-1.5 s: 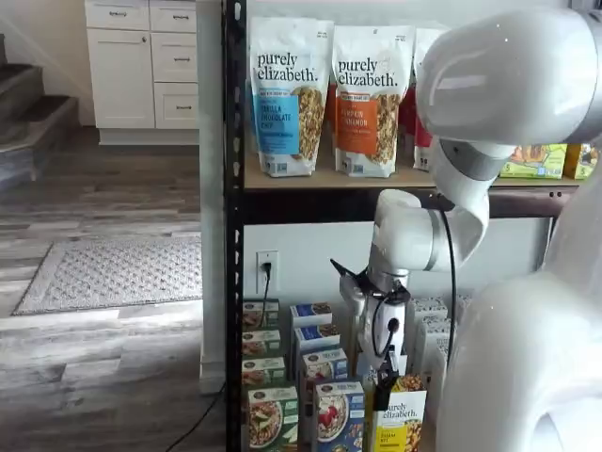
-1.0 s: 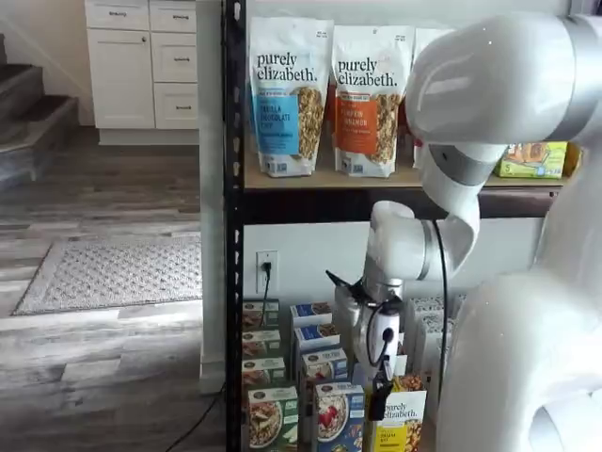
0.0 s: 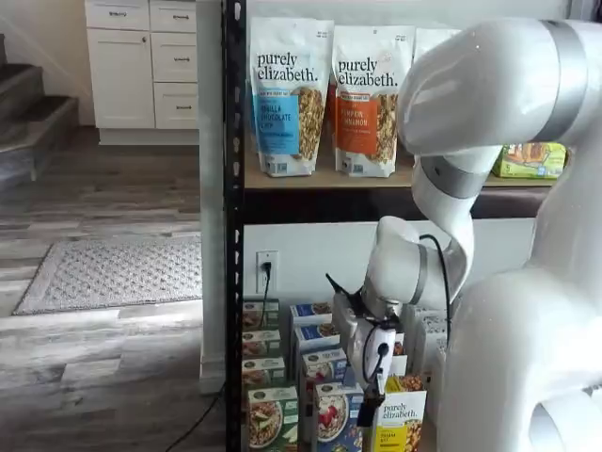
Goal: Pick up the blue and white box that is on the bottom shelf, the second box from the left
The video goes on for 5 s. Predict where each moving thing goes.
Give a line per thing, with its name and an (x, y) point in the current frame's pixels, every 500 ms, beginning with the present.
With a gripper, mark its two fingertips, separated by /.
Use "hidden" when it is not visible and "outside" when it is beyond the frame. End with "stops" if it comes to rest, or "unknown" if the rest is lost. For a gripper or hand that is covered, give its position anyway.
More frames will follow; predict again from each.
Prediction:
robot gripper: (363, 427)/(368, 419) (366, 431)/(370, 423) (369, 435)/(373, 428) (368, 440)/(372, 432) (362, 443)/(367, 435) (359, 437)/(363, 430) (357, 433)/(361, 425) (355, 428)/(358, 421) (350, 423)/(354, 415) (345, 417)/(350, 410) (341, 412)/(346, 405)

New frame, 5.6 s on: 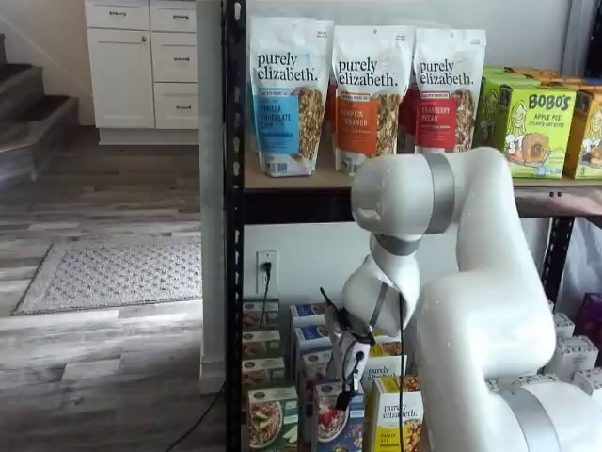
blue and white oatmeal box: (339, 422) (339, 422) (339, 423) (339, 424) (340, 425) (340, 426) (341, 426) (342, 427) (342, 427) (345, 428) (349, 429)
robot gripper: (340, 410)/(345, 403) (340, 415)/(344, 408) (341, 421)/(345, 413) (343, 424)/(346, 417) (343, 426)/(346, 418) (343, 427)/(346, 419) (341, 427)/(345, 419) (340, 427)/(345, 419) (340, 427)/(345, 420) (343, 428)/(348, 420) (348, 429)/(352, 422)

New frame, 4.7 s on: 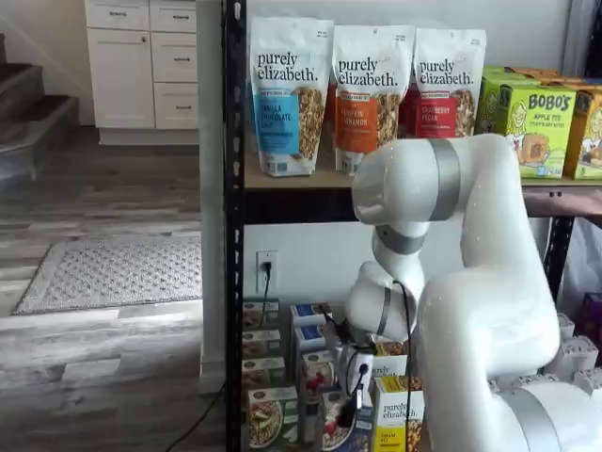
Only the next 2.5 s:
blue and white oatmeal box: (346, 428) (351, 429) (355, 429) (359, 429) (362, 423) (365, 418)
robot gripper: (344, 428)/(349, 420) (350, 431)/(354, 423) (354, 433)/(359, 425) (357, 433)/(362, 426) (360, 424)/(365, 417) (362, 415)/(367, 408)

